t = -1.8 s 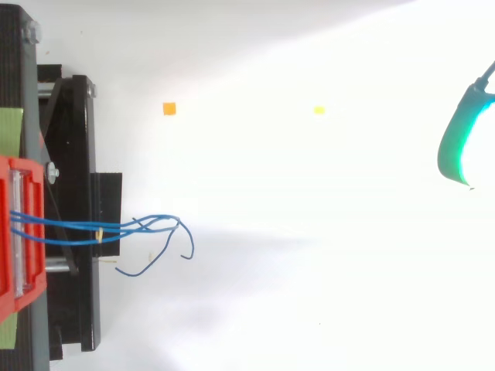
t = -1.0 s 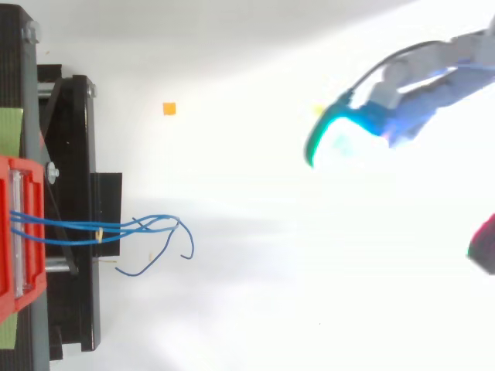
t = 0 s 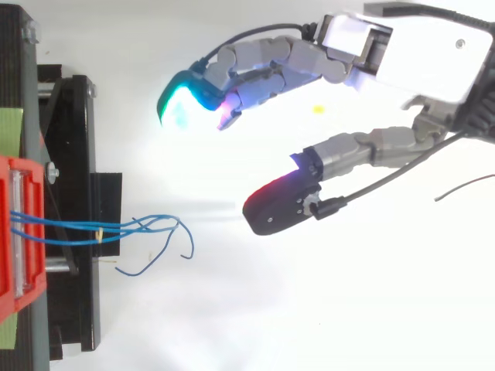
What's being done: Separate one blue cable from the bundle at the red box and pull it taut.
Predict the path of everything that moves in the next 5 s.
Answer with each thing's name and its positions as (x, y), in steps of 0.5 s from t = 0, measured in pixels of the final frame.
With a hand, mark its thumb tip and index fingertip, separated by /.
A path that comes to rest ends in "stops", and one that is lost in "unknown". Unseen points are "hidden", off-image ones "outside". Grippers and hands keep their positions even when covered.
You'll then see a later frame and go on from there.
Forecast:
blue cable: (108, 226) (105, 237) (106, 242) (107, 243) (109, 246) (111, 249) (114, 252) (115, 254) (116, 257) (123, 253) (130, 250)
bundle of blue cables: (104, 238) (93, 250) (96, 252) (99, 253) (100, 255) (102, 258) (104, 260) (104, 263) (104, 266) (108, 264) (111, 262)
robot hand: (244, 202)/(176, 133) (140, 240)/(107, 193) (119, 291)/(83, 254) (125, 314)/(84, 279) (124, 311)/(86, 282) (121, 304)/(88, 282) (119, 297)/(91, 281) (117, 295)/(93, 285) (115, 294)/(94, 290) (119, 297)/(103, 288) (123, 299)/(111, 286)

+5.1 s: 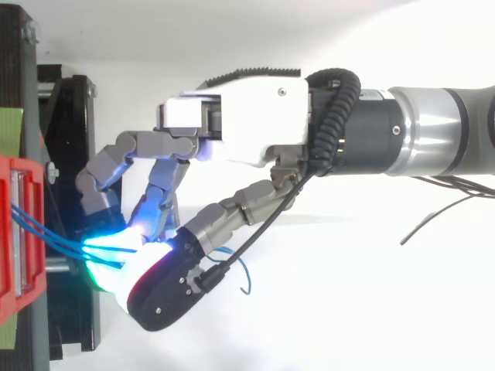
blue cable: (131, 250) (126, 247) (136, 243) (139, 237) (139, 231) (134, 232) (138, 234) (138, 235) (138, 236) (141, 236) (136, 237)
bundle of blue cables: (112, 261) (114, 261) (116, 259) (119, 257) (121, 252) (121, 252) (121, 255) stops
robot hand: (124, 300)/(113, 286) (129, 306)/(117, 285) (153, 318)/(128, 282) (141, 308)/(128, 279) (131, 291)/(126, 277) (127, 294)/(126, 277) (155, 319)/(135, 280) (135, 304)/(132, 281) (140, 311)/(134, 281) (136, 305)/(135, 281) (128, 304)/(132, 282)

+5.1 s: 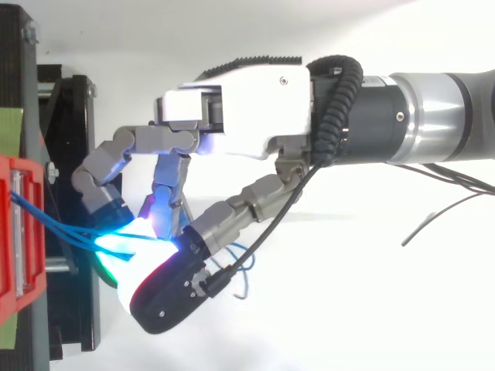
blue cable: (135, 237) (138, 238) (141, 238) (136, 237) (135, 237) (143, 240) (143, 241) (142, 241) (135, 242) (137, 243) (147, 246)
bundle of blue cables: (124, 256) (124, 258) (125, 258) (124, 257) (124, 260) (124, 263) (121, 265) (121, 266) (122, 267) (124, 269) (126, 271)
robot hand: (126, 305)/(131, 282) (145, 320)/(136, 284) (148, 321)/(137, 285) (125, 304)/(133, 283) (138, 318)/(137, 284) (138, 313)/(137, 287) (112, 284)/(128, 288) (123, 296)/(129, 289) (131, 313)/(131, 288) (150, 328)/(137, 290) (162, 337)/(144, 295)

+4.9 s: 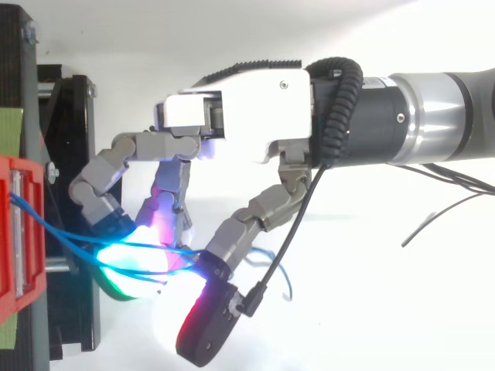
blue cable: (148, 246) (141, 247) (143, 243) (142, 241) (136, 240) (136, 242) (138, 242) (139, 243) (135, 240) (148, 235) (148, 231)
bundle of blue cables: (125, 271) (127, 269) (127, 265) (125, 261) (124, 263) (125, 269) (126, 273) (127, 274) (123, 270) (118, 254) (113, 241)
robot hand: (168, 341)/(145, 294) (138, 322)/(140, 296) (154, 329)/(146, 290) (137, 301)/(142, 288) (131, 298)/(139, 286) (148, 317)/(145, 287) (165, 331)/(149, 288) (159, 321)/(147, 287) (126, 280)/(135, 279) (143, 273)/(153, 263) (165, 264)/(175, 255)

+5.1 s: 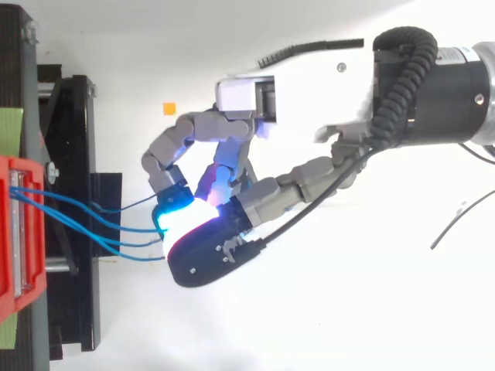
blue cable: (147, 230) (144, 219) (141, 208) (139, 202) (139, 210) (139, 211) (139, 210) (139, 212) (139, 217) stops
robot hand: (169, 262)/(179, 254) (164, 229)/(176, 234) (160, 196)/(173, 214) (156, 174)/(170, 198) (157, 189)/(170, 200) (164, 201)/(170, 203) (166, 209)/(170, 206) (163, 229)/(164, 218) (157, 241)/(160, 230) (153, 248)/(158, 237) (152, 249)/(157, 238)

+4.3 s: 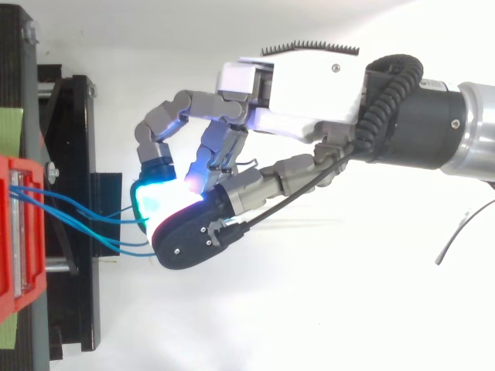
blue cable: (139, 220) (139, 220) (139, 220) (139, 220) (142, 228) (142, 229) (141, 226) (168, 208) (195, 189) (216, 177) (213, 188)
bundle of blue cables: (113, 234) (113, 234) (112, 234) (112, 233) (113, 234) (113, 234) (112, 234) (105, 247) (98, 260) (92, 272) (89, 279)
robot hand: (153, 248)/(158, 237) (152, 249)/(157, 238) (151, 250)/(157, 239) (150, 250)/(156, 240) (155, 260)/(161, 254) (155, 256)/(160, 252) (152, 251)/(158, 247) (207, 232)/(209, 229) (262, 214)/(260, 211) (307, 202)/(301, 200) (310, 217)/(303, 212)

